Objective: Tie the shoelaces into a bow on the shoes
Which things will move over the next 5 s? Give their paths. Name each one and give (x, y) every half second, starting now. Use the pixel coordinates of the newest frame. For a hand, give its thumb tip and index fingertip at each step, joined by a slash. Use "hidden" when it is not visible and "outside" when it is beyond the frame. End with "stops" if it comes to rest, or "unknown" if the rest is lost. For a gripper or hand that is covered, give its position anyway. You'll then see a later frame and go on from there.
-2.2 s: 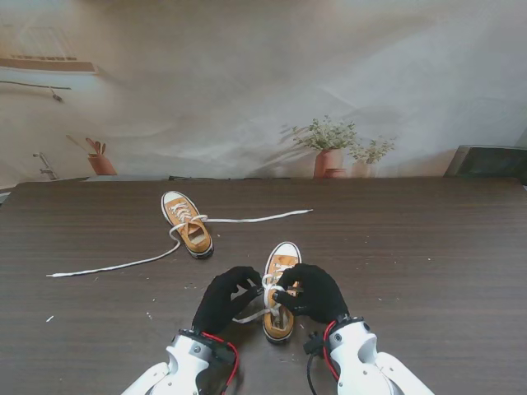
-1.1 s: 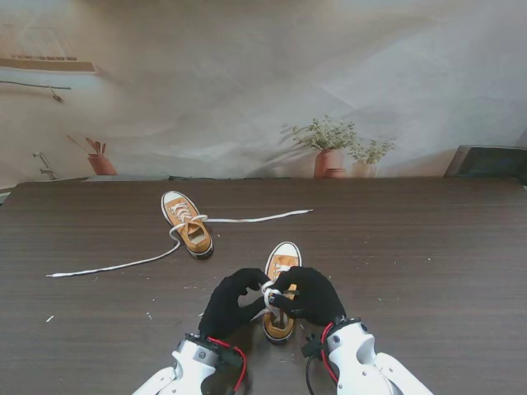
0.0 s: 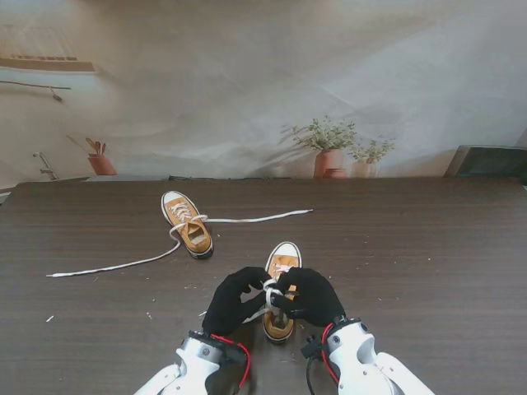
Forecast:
left black-gloved robot hand: (267, 294)/(271, 280) (266, 292)/(268, 281) (265, 290)/(265, 283) (265, 292)/(267, 283) (266, 298)/(271, 282) (267, 297)/(273, 283) (272, 301)/(278, 279) (270, 301)/(278, 278) (265, 292)/(273, 280) (262, 290)/(269, 280) (259, 282)/(262, 276)

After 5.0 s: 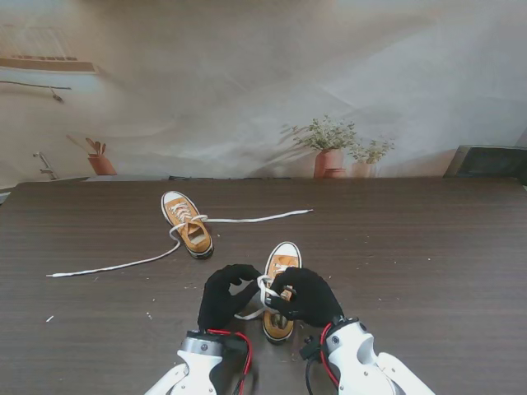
left black-gloved robot hand: (259, 282)/(262, 276) (261, 285)/(265, 276) (263, 288)/(269, 276) (263, 289)/(269, 278) (261, 286)/(265, 277) (257, 281)/(259, 275) (252, 284)/(253, 279) (248, 285)/(250, 281) (244, 284)/(246, 279) (240, 283)/(242, 279) (235, 287)/(235, 281)
right black-gloved robot hand: (267, 300)/(273, 290) (268, 299)/(274, 289) (269, 298)/(275, 288) (269, 298)/(274, 288) (270, 298)/(275, 288) (272, 298)/(278, 289) (276, 296)/(282, 288) (287, 293)/(293, 287) (304, 293)/(310, 286) (320, 293)/(326, 286) (331, 295)/(337, 289)

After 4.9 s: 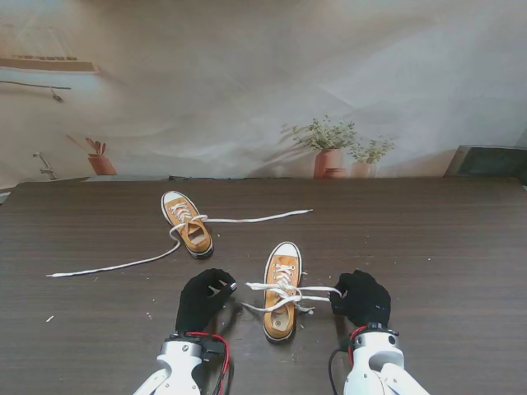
left black-gloved robot hand: (235, 286)/(235, 281) (236, 291)/(236, 281) (257, 290)/(259, 266) (261, 288)/(265, 275) (264, 287)/(269, 282) (256, 288)/(259, 282) (246, 289)/(248, 282) (239, 289)/(238, 283) (233, 287)/(232, 282) (229, 287)/(227, 281) (231, 286)/(227, 260)
right black-gloved robot hand: (331, 295)/(337, 289) (333, 295)/(338, 288) (328, 295)/(333, 289) (326, 295)/(332, 288) (324, 294)/(330, 287) (326, 294)/(332, 287) (333, 299)/(339, 292) (337, 303)/(344, 297) (343, 303)/(350, 297) (346, 304)/(354, 298) (334, 309)/(335, 286)

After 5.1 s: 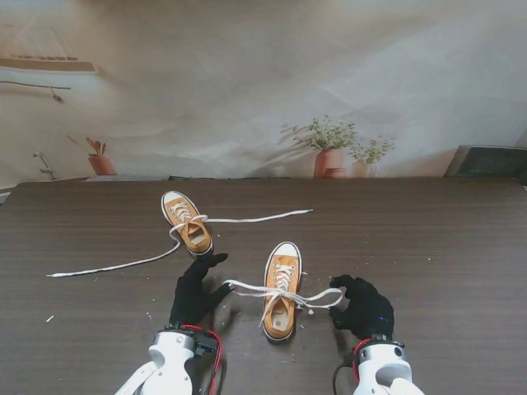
orange sneaker with white laces: (282, 291) (282, 291) (282, 291) (282, 291) (284, 290) (293, 286) (309, 264) (333, 238) (350, 227) (352, 230) (350, 236)
left black-gloved robot hand: (231, 286)/(227, 256) (227, 306)/(219, 258) (213, 302)/(206, 258) (209, 313)/(201, 269) (208, 318)/(203, 276) (208, 318)/(204, 279) (210, 320)/(205, 280) (213, 324)/(209, 283) (218, 328)/(215, 286) (221, 330)/(219, 288) (220, 332)/(218, 289)
right black-gloved robot hand: (331, 310)/(331, 284) (315, 319)/(325, 272) (292, 315)/(294, 267) (279, 311)/(276, 265) (284, 306)/(273, 264) (294, 294)/(282, 257) (313, 268)/(303, 234) (340, 241)/(330, 210) (356, 229)/(347, 201) (356, 235)/(348, 204) (350, 247)/(346, 210)

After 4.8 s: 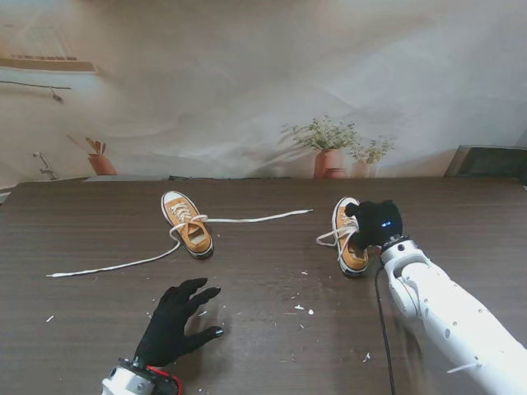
orange sneaker with white laces: (188, 225) (188, 225) (188, 225) (188, 225) (188, 225) (188, 225) (188, 225) (188, 225) (188, 226) (187, 231) (195, 250)
left black-gloved robot hand: (222, 332)/(221, 290) (216, 332)/(214, 288) (209, 334)/(206, 293) (202, 303)/(196, 274) (196, 263)/(188, 240) (196, 237)/(187, 213) (200, 232)/(191, 207) (203, 233)/(195, 207) (201, 233)/(196, 207) (196, 235)/(197, 207) (204, 248)/(207, 219)
right black-gloved robot hand: (352, 245)/(346, 209) (347, 250)/(346, 213) (301, 298)/(306, 258) (304, 316)/(308, 278) (304, 325)/(308, 290) (299, 326)/(302, 292) (295, 326)/(298, 292) (294, 325)/(296, 291) (293, 325)/(296, 292) stops

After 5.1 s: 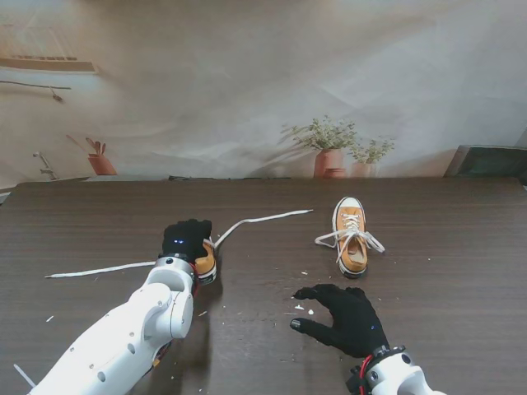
orange sneaker with white laces: (198, 254) (228, 291) (256, 317) (249, 310) (249, 290) stops
left black-gloved robot hand: (207, 252)/(210, 223) (239, 291)/(245, 257) (260, 319)/(274, 286) (246, 328)/(267, 289) (247, 307)/(267, 270) (246, 304)/(265, 268) (243, 308)/(248, 269) (230, 304)/(229, 264) (206, 303)/(205, 266) (193, 313)/(194, 278) (188, 320)/(190, 286)
right black-gloved robot hand: (290, 323)/(293, 295) (290, 324)/(292, 295) (289, 323)/(292, 295) (289, 323)/(292, 295) (288, 321)/(291, 294) (289, 320)/(293, 292) (290, 319)/(294, 292) (284, 320)/(288, 292) (274, 321)/(280, 291) (265, 319)/(273, 287) (262, 310)/(269, 285)

